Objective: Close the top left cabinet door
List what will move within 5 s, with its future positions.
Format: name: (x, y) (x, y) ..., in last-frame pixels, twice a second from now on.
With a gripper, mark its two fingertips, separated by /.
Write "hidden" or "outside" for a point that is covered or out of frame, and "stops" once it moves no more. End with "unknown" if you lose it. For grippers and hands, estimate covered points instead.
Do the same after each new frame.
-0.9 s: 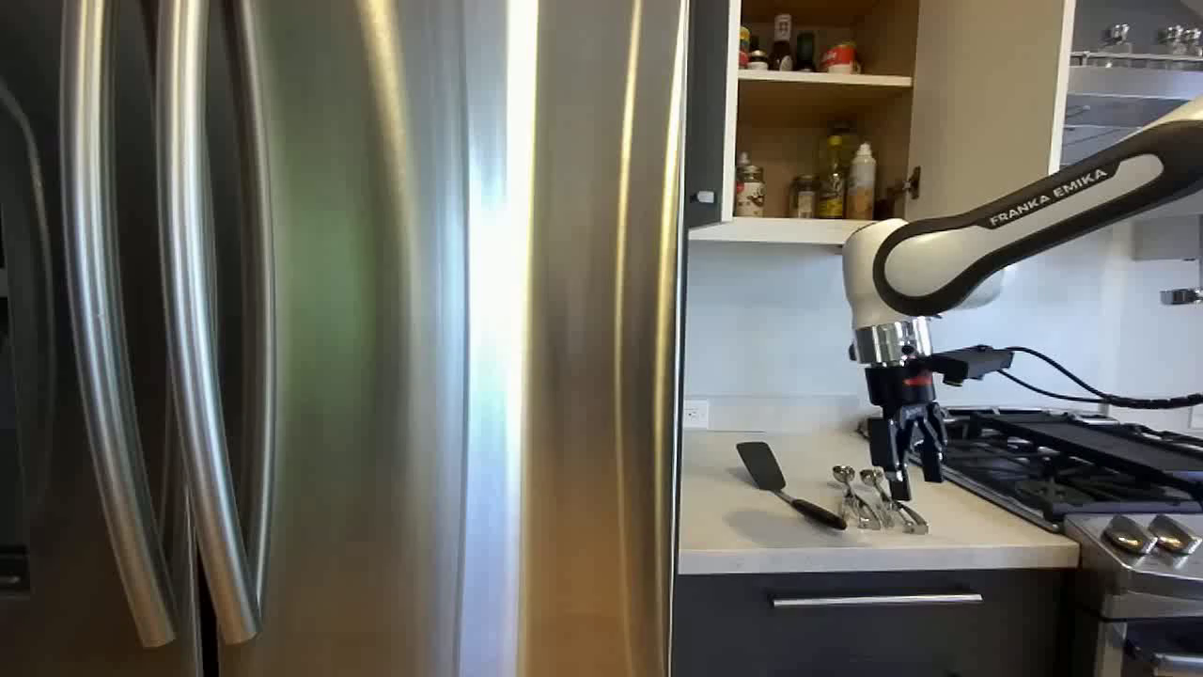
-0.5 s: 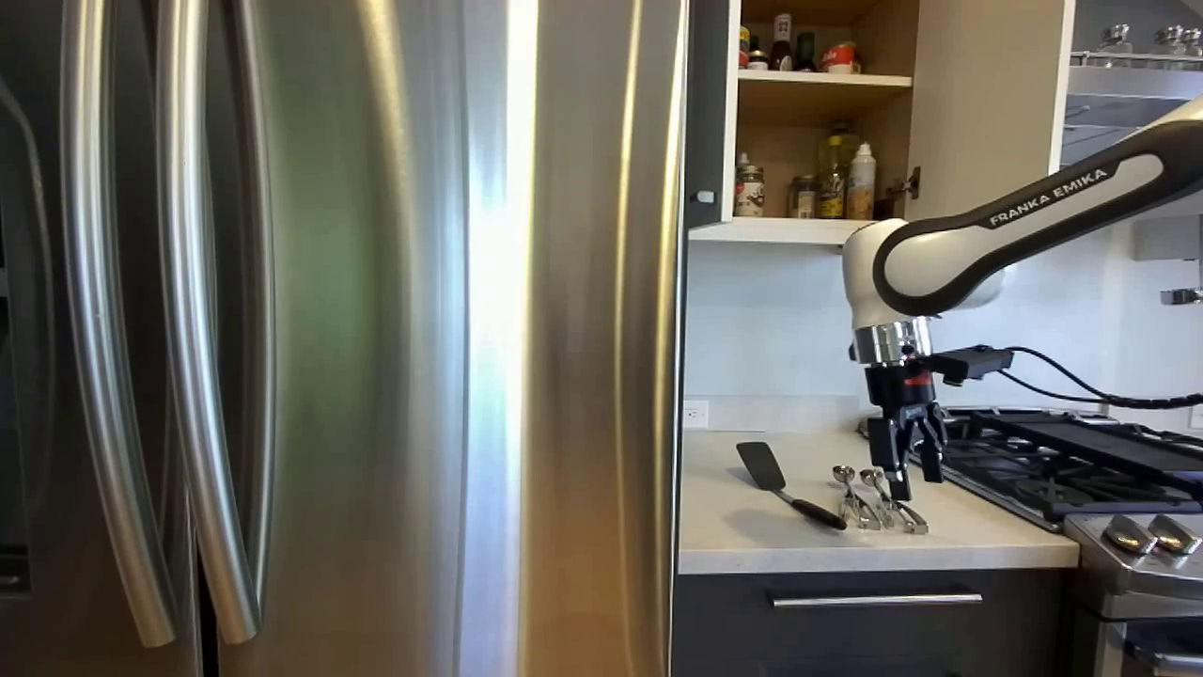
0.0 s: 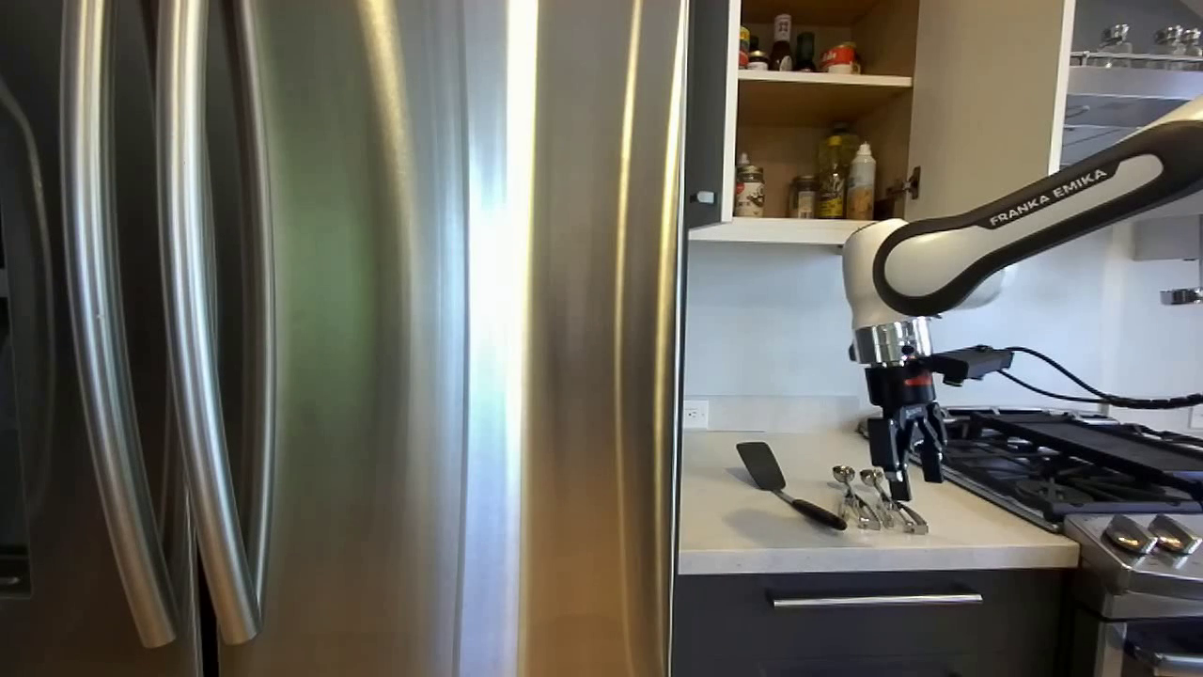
gripper: (933, 482)/(903, 499) (901, 410)/(882, 434) (887, 305)/(884, 339) (865, 230)/(871, 276) (862, 214)/(870, 263) (808, 158)/(820, 216) (759, 125)/(765, 187) (730, 133)/(731, 193) (699, 131)/(697, 190) (690, 134)/(688, 191) (702, 124)/(701, 182)

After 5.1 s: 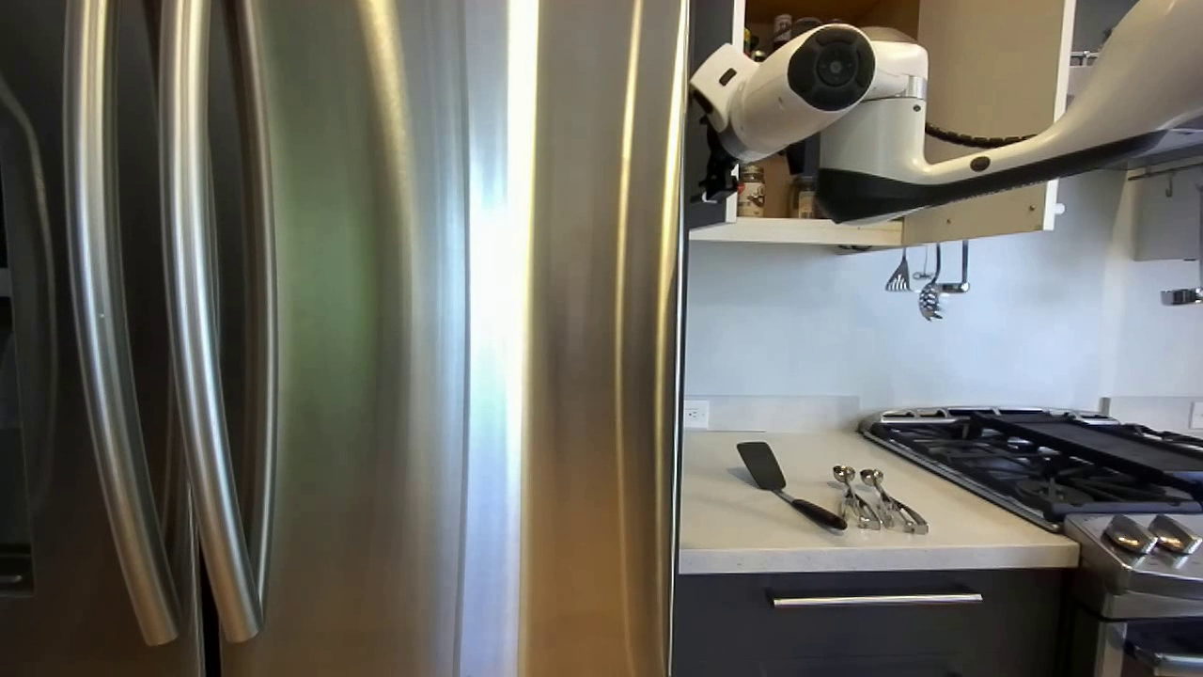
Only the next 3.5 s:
grey cabinet door with bar handle: (707, 109) (728, 109) stops
gripper: (704, 122)/(704, 180) (753, 130)/(754, 184) (791, 144)/(792, 194) (798, 138)/(798, 187) (797, 139)/(797, 187) (824, 169)/(829, 212) (846, 201)/(853, 237) (907, 226)/(919, 250)

